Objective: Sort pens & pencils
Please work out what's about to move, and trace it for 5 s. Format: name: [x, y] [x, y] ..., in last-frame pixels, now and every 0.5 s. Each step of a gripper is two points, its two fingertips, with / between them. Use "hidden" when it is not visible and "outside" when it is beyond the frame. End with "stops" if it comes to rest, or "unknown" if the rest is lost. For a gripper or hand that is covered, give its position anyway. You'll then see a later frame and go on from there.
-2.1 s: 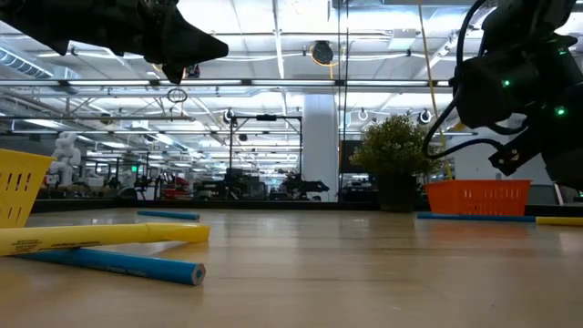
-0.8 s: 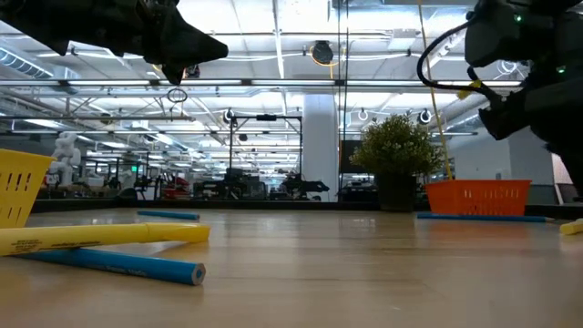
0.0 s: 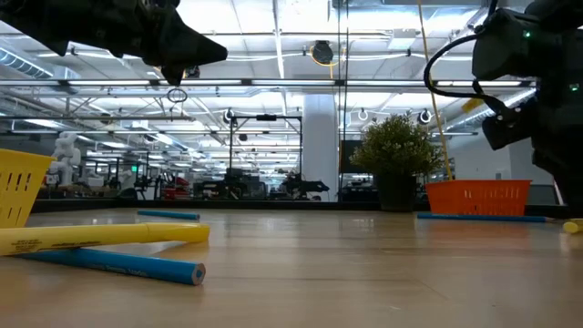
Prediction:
yellow marker pen: [576, 226] [530, 224] [501, 224] [501, 224] [503, 220] [496, 223] [483, 216] [466, 221] stops
robot's right gripper: outside/[581, 209] [518, 198]/[526, 206] [484, 165]/[477, 177] [493, 175]/[479, 174] [529, 215]/[507, 210] [523, 217]/[516, 215] [509, 206]/[506, 205] [493, 191]/[492, 191] [521, 198]/[512, 198] [533, 216]/[520, 214] [521, 208]/[507, 205]

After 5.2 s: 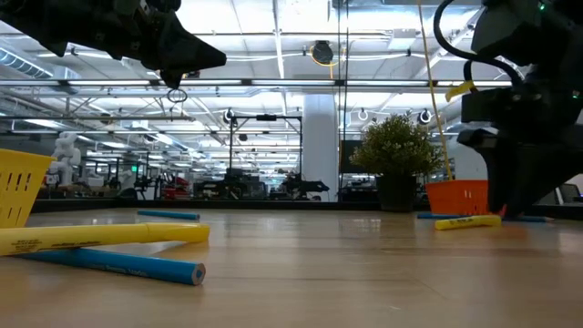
yellow marker pen: [469, 222] [463, 221] [454, 220] [448, 220] [442, 221] [438, 221] [437, 221] [438, 220] [423, 185] [380, 104] [350, 56]
robot's left gripper: [225, 60]/[225, 58] [225, 61]/[225, 59] [225, 61]/[225, 59] [225, 61]/[225, 59] [225, 61]/[225, 59] [225, 61]/[225, 59] [225, 62]/[224, 60] [225, 62]/[224, 60] [225, 61]/[225, 59] [229, 69]/[229, 67] [275, 59]/[275, 51]
robot's right gripper: [505, 205]/[493, 201] [511, 212]/[497, 207] [520, 218]/[508, 215] [521, 221]/[520, 220] [535, 248]/[528, 246] [538, 249]/[528, 247] [533, 251]/[527, 250] [508, 238]/[508, 238] [466, 179]/[466, 179] [414, 107]/[413, 107] [380, 65]/[380, 65]

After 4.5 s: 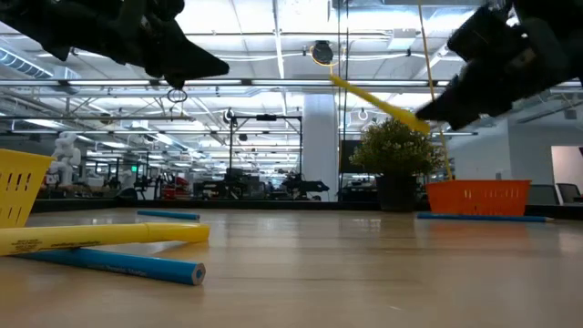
yellow marker pen: [380, 104] [350, 56] [333, 86] [313, 221] stops
robot's left gripper: [229, 69]/[229, 67] [275, 59]/[275, 51] [317, 37]/[318, 16] [304, 63]/[302, 47] [270, 80]/[266, 66] [256, 107]/[254, 97] stops
robot's right gripper: [414, 107]/[413, 107] [380, 65]/[380, 65] [357, 59]/[357, 59] [358, 78]/[358, 78] [345, 135]/[340, 138] [363, 214]/[359, 211] [375, 217]/[373, 214] [367, 211]/[367, 210] [355, 190]/[353, 193] [339, 192]/[338, 193] [331, 219]/[331, 219]

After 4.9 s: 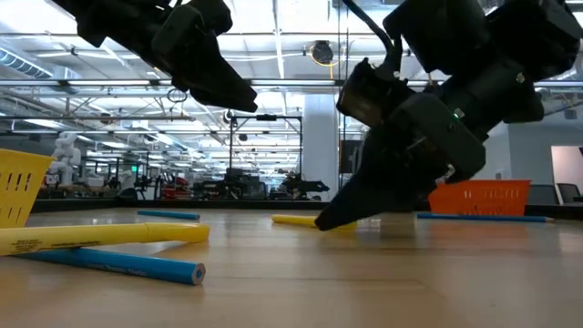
yellow marker pen: [313, 221] [313, 221] [313, 221] [312, 221] [312, 221] [307, 222] [295, 224] [283, 226] [283, 227] [283, 227] [272, 226]
robot's left gripper: [256, 108]/[254, 97] [254, 110]/[253, 99] [254, 111]/[252, 100] [254, 111]/[252, 100] [254, 111]/[252, 100] [254, 111]/[252, 100] [250, 114]/[247, 104] [246, 107]/[244, 95] [245, 110]/[245, 96] [267, 191]/[283, 175] [260, 207]/[283, 203]
robot's right gripper: [326, 213]/[326, 213] [361, 213]/[361, 213] [367, 186]/[367, 186] [359, 190]/[361, 189] [359, 216]/[364, 213] [375, 233]/[376, 231] [374, 222]/[374, 221] [359, 198]/[359, 198] [335, 173]/[333, 173] [340, 136]/[339, 142] [366, 117]/[365, 126]

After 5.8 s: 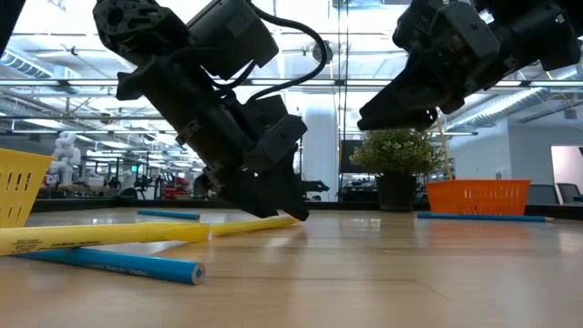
yellow marker pen: [255, 225] [252, 225] [242, 222] [231, 187] [165, 109] hidden hidden hidden hidden hidden hidden
robot's left gripper: [270, 224]/[296, 222] [258, 231]/[281, 235] [251, 239]/[255, 241] [256, 196]/[257, 196] [214, 108]/[214, 108] outside outside outside [32, 104]/outside [101, 86]/[87, 36] [153, 145]/[154, 129]

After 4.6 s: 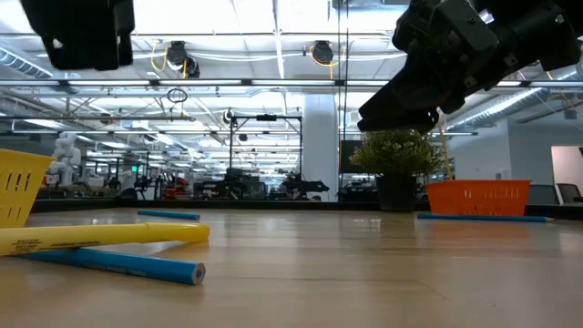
yellow marker pen: [98, 236] [98, 236] [102, 235] [106, 234] [119, 216] [166, 131] [214, 46] [224, 32] [190, 24] [103, 40] [9, 103]
robot's left gripper: [112, 72]/[99, 19] [161, 159]/[164, 148] [156, 191]/[164, 187] [138, 237]/[147, 237] [131, 241]/[129, 242] [197, 89]/[197, 88] [234, 5]/[234, 3] [234, 24]/[234, 22] [230, 20]/[229, 17] outside outside
robot's right gripper: [364, 109]/[364, 121] [365, 111]/[364, 123] [366, 112]/[365, 124] [365, 112]/[365, 123] [365, 112]/[365, 123] [366, 112]/[365, 123] [364, 71]/[360, 85] [364, 6]/[358, 23] [362, 41]/[356, 54] stops

